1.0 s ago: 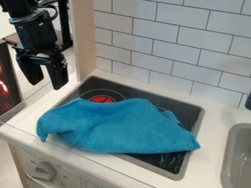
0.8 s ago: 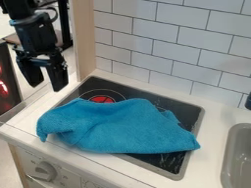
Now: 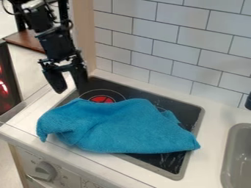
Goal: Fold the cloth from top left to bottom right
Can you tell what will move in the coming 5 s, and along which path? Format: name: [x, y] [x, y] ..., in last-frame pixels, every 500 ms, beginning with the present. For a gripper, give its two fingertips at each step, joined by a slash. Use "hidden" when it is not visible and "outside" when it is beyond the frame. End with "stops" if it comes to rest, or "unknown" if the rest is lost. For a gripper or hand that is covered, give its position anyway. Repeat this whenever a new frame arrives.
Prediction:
blue cloth: [117, 127] [117, 127] [117, 128] [116, 127] [115, 127] [116, 129] [119, 135] [120, 146] [114, 151] [109, 155] [110, 155]
black robot gripper: [62, 91]/[83, 91] [78, 101]/[101, 104] [84, 104]/[104, 107] [90, 102]/[98, 105] [99, 101]/[103, 103] [118, 108]/[122, 110] [134, 141]/[138, 145] [124, 172]/[126, 177] [121, 183]/[123, 185] [116, 163]/[126, 182] [120, 128]/[136, 148]

